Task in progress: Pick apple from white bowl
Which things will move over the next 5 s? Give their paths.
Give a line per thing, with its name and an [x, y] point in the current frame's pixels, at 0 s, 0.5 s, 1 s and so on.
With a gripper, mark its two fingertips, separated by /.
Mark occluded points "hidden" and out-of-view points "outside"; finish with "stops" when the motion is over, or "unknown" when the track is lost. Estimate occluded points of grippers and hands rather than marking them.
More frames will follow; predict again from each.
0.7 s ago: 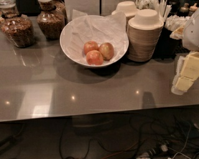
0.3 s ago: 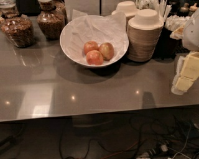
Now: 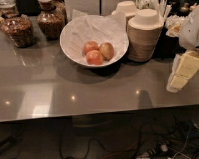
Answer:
robot gripper: [171, 90]/[167, 34] [150, 80]/[146, 26] [132, 71]/[126, 20] [119, 64]/[110, 16] [116, 61]/[106, 14] [114, 56]/[106, 16] [109, 44]/[105, 22] [109, 49]/[107, 26] [109, 54]/[107, 30] [107, 55]/[106, 37] [107, 57]/[106, 40]

